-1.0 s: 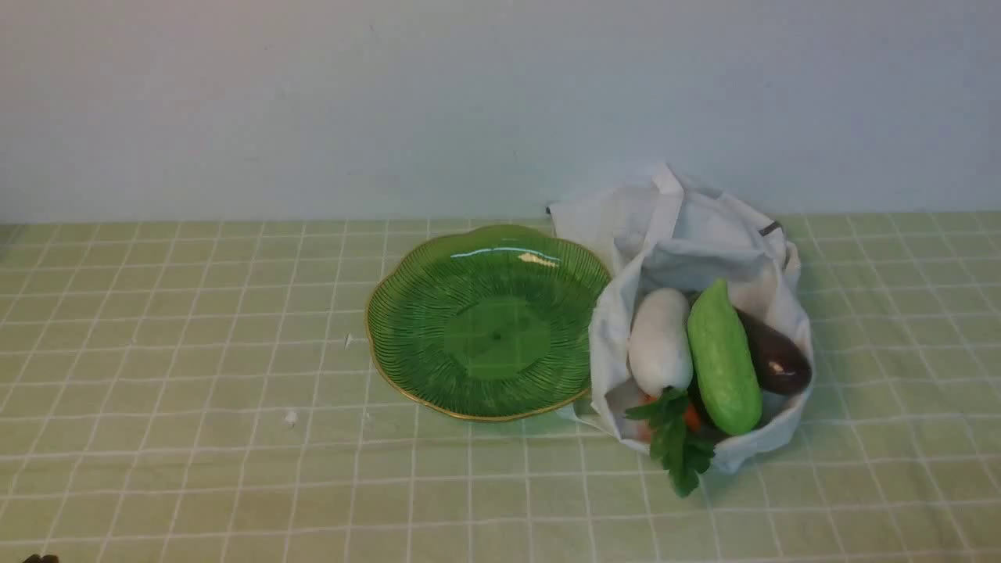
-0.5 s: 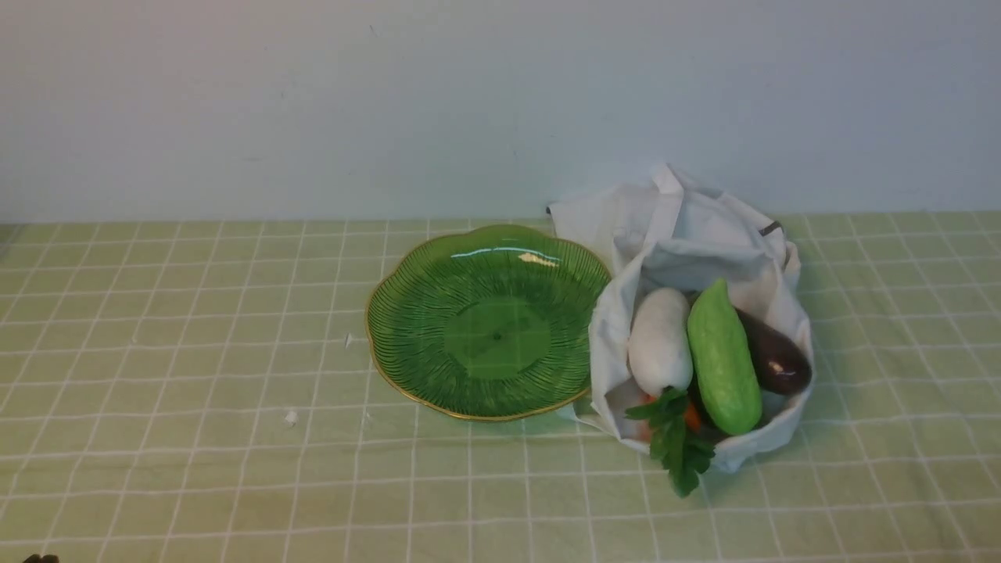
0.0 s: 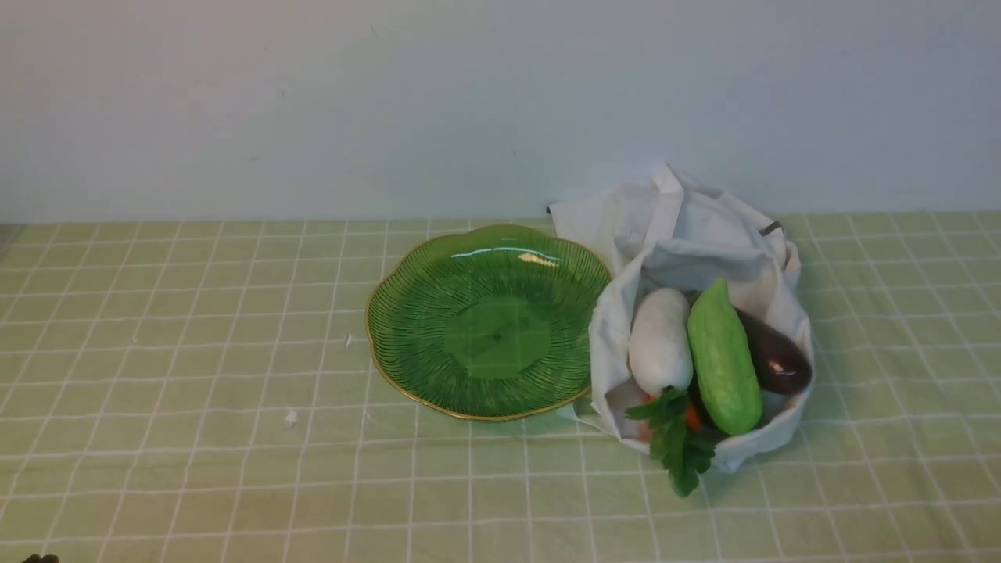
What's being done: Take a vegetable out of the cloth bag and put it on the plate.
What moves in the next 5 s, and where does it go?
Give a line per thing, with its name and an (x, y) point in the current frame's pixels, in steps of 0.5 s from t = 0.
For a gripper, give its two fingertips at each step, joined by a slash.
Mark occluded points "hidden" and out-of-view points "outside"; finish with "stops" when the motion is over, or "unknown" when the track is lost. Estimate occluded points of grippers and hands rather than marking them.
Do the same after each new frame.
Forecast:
green cucumber: (723, 358) (723, 358) (723, 358) (723, 358) (723, 358) (723, 358) (723, 358) (744, 326) (766, 294) (753, 267) (599, 258)
robot's right gripper: outside outside outside outside (999, 362)/(999, 362) (763, 408)/(766, 409) (725, 351)/(768, 349) (707, 362)/(767, 358) (713, 397)/(757, 393) (736, 268)/(783, 263) (513, 277)/(554, 266)

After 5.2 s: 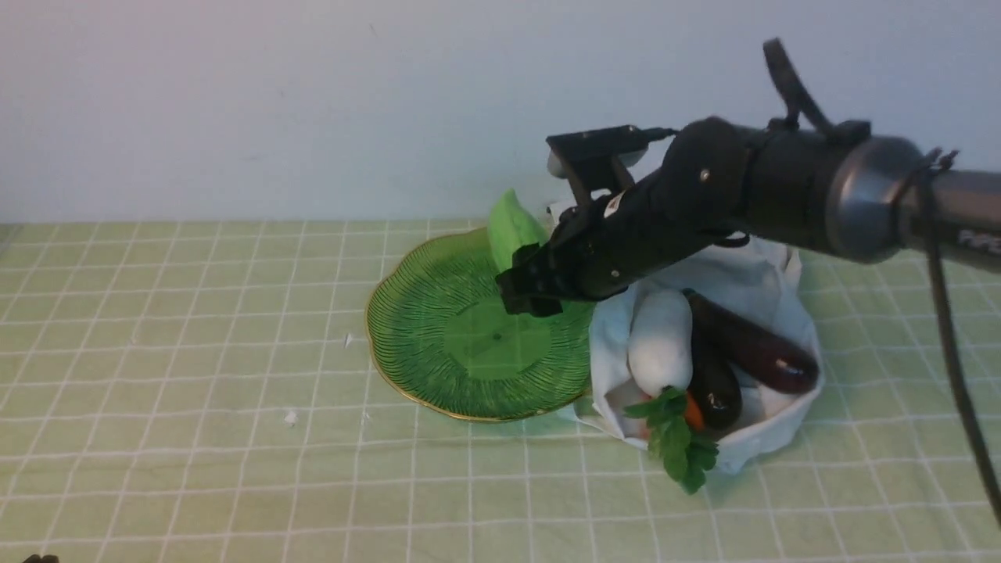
green cucumber: (538, 255) (479, 334) (451, 359) stops
robot's right gripper: (509, 299)/(547, 289) (504, 318)/(564, 291) (586, 42)/(614, 24) (895, 111)/(896, 111) (868, 314)/(868, 314) (866, 305)/(867, 305) (868, 305)/(868, 305) outside outside stops

